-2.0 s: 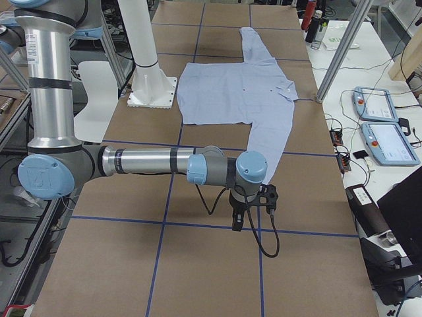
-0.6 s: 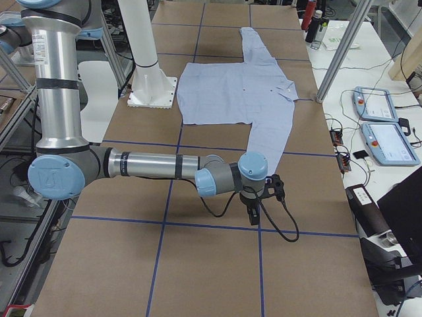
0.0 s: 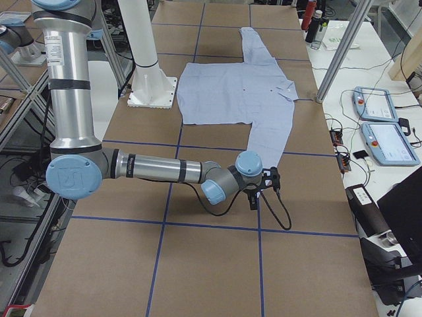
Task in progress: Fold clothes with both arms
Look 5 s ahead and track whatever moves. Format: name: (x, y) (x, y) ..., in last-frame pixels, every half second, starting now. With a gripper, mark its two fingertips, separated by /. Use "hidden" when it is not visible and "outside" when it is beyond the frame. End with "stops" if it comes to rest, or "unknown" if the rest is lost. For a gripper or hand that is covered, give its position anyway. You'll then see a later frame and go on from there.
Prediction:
robot's right gripper: (250, 185)/(253, 205) (246, 178)/(246, 197) (244, 178)/(243, 195) (243, 181)/(242, 195) (242, 182)/(242, 194) (241, 182)/(241, 192) (240, 184)/(240, 192) (241, 188)/(241, 188) (247, 181)/(247, 181) (262, 139)/(262, 139) (274, 95)/(274, 95)

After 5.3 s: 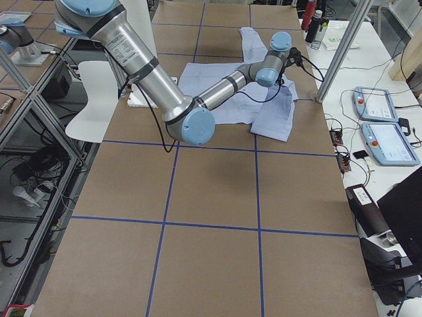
robot's left gripper: outside/(255, 4) (257, 0)/(254, 6) (256, 1)/(253, 6) (256, 1)/(253, 6) (256, 1)/(253, 6) (256, 0)/(253, 6) (256, 0)/(254, 6) (254, 6)/(255, 11) (248, 15)/(250, 20) (246, 20)/(249, 24) (245, 24)/(247, 28)
robot's right gripper: (275, 81)/(275, 82) (274, 57)/(274, 57) (269, 49)/(269, 49) (263, 60)/(263, 60) (259, 63)/(260, 63) (252, 56)/(255, 60) (248, 51)/(254, 60) (250, 56)/(254, 64) (252, 75)/(256, 85) (259, 89)/(263, 101) (262, 99)/(268, 111)

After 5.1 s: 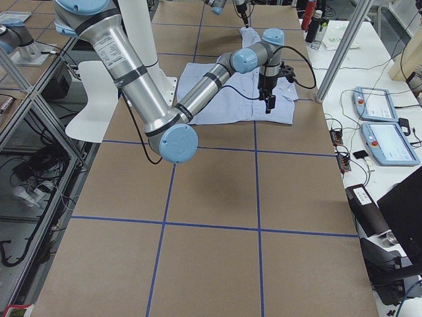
robot's left gripper: (245, 25)/(247, 28) (245, 26)/(246, 29) (245, 27)/(246, 29) (245, 27)/(246, 30) (245, 28)/(246, 30) (245, 29)/(245, 30) (246, 30)/(246, 30) (247, 29)/(247, 29) (251, 25)/(251, 25) (263, 22)/(263, 22) (270, 38)/(270, 38)
robot's right gripper: (261, 101)/(267, 113) (261, 103)/(267, 115) (260, 103)/(267, 115) (260, 103)/(267, 115) (260, 103)/(267, 115) (261, 103)/(267, 115) (261, 104)/(267, 116) (260, 105)/(266, 117) (260, 112)/(268, 125) (261, 123)/(269, 136) (260, 130)/(268, 145)

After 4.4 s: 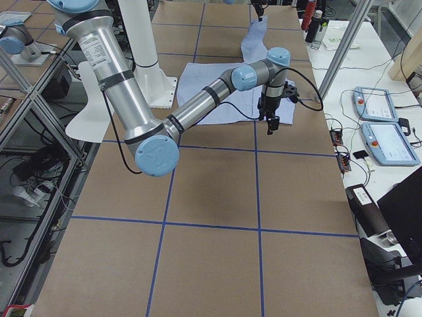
robot's left gripper: (260, 22)/(260, 22) (268, 35)/(268, 35) (273, 45)/(273, 45) (274, 46)/(274, 46) (272, 55)/(273, 55) (262, 79)/(262, 79) (245, 100)/(246, 100) (240, 98)/(246, 100) (240, 81)/(245, 83) (233, 57)/(236, 61) (225, 45)/(227, 49)
robot's right gripper: (261, 121)/(269, 134) (260, 128)/(268, 143) (260, 134)/(268, 150) (262, 137)/(269, 153) (262, 139)/(269, 155) (263, 141)/(269, 157) (263, 141)/(269, 158) (261, 140)/(268, 156) (258, 137)/(264, 154) (243, 132)/(246, 149) (231, 125)/(232, 141)

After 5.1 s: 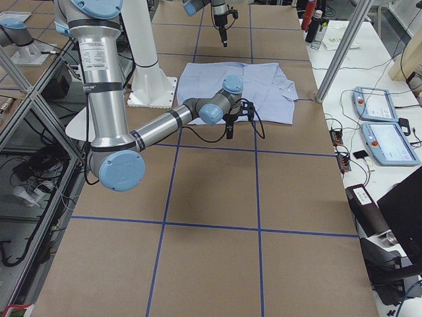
robot's right gripper: (228, 123)/(228, 138) (216, 114)/(215, 128) (209, 109)/(208, 123) (202, 108)/(201, 121) (196, 111)/(195, 123) (190, 113)/(189, 125) (188, 115)/(186, 126) (186, 117)/(185, 126) (186, 118)/(185, 126) stops

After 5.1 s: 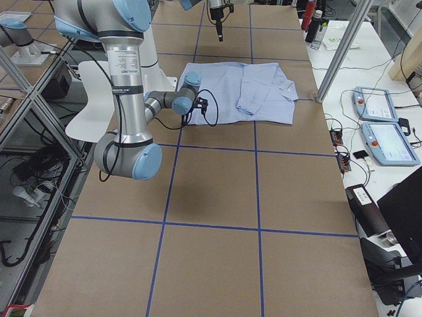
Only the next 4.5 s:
robot's left gripper: (221, 38)/(221, 42) (221, 39)/(221, 42) (221, 39)/(221, 43) (217, 43)/(218, 48) (195, 56)/(196, 62) (186, 61)/(188, 67) (187, 61)/(190, 68) stops
robot's right gripper: (184, 121)/(183, 125) (184, 122)/(183, 124) (184, 120)/(184, 120) (185, 112)/(185, 112) (189, 106)/(189, 107) (192, 104)/(192, 104) stops

